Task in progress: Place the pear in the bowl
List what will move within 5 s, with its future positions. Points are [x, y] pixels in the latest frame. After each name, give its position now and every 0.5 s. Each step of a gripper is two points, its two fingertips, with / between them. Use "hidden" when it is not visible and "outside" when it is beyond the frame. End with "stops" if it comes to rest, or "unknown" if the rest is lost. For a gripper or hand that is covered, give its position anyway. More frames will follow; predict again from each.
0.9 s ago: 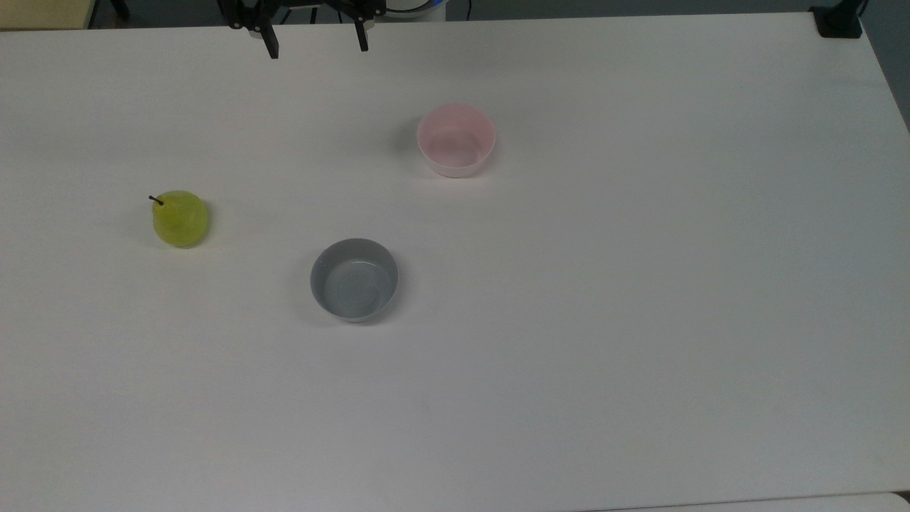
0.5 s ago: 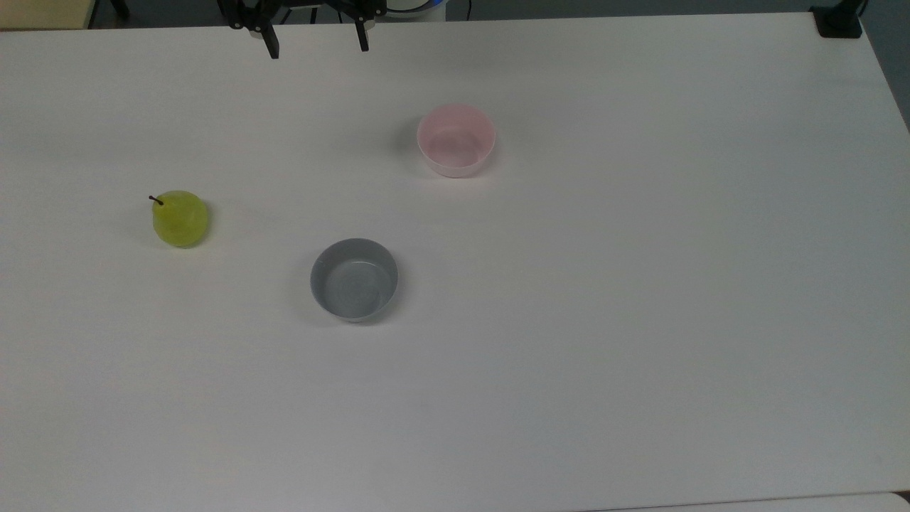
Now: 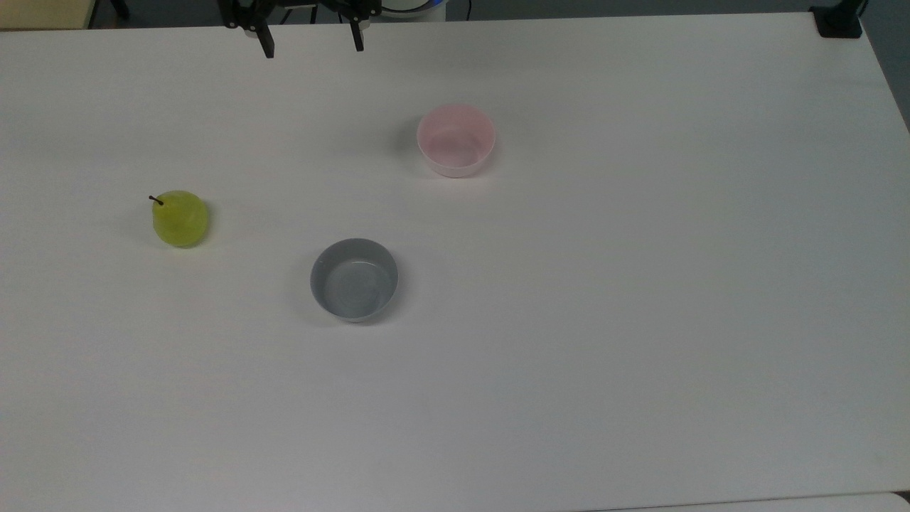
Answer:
green pear: [181, 219] [181, 219] [181, 219] [181, 219] [181, 219] [180, 219] [177, 214] [185, 175] [237, 111] [299, 55] [398, 30]
gripper: [274, 55]/[357, 51] [219, 54]/[302, 38] [143, 83]/[223, 69] [115, 140]/[190, 138] [134, 194]/[200, 196] [152, 223]/[206, 224] [156, 223]/[203, 224] [162, 180]/[214, 180] [208, 117]/[264, 116] [273, 59]/[332, 58] [377, 33]/[435, 24]

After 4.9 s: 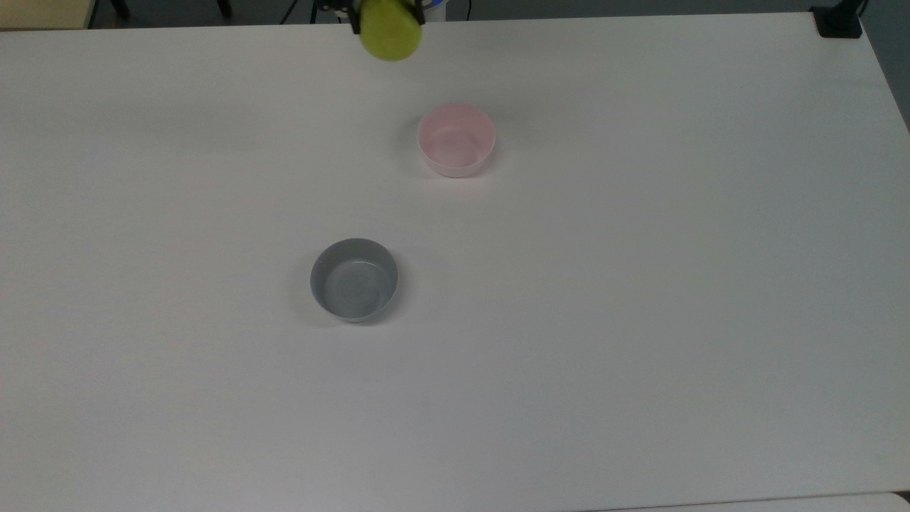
green pear: [390, 27] [448, 45] [467, 96] [467, 135] [462, 141] [458, 142] stops
gripper: [364, 34]/[423, 27] [431, 59]/[483, 48] [457, 111]/[505, 101] [456, 153]/[501, 144] [451, 157]/[495, 148] [446, 157]/[494, 147] [436, 155]/[495, 144] [406, 133]/[472, 125] [331, 82]/[409, 81] [259, 61]/[342, 62] [212, 34]/[296, 34]

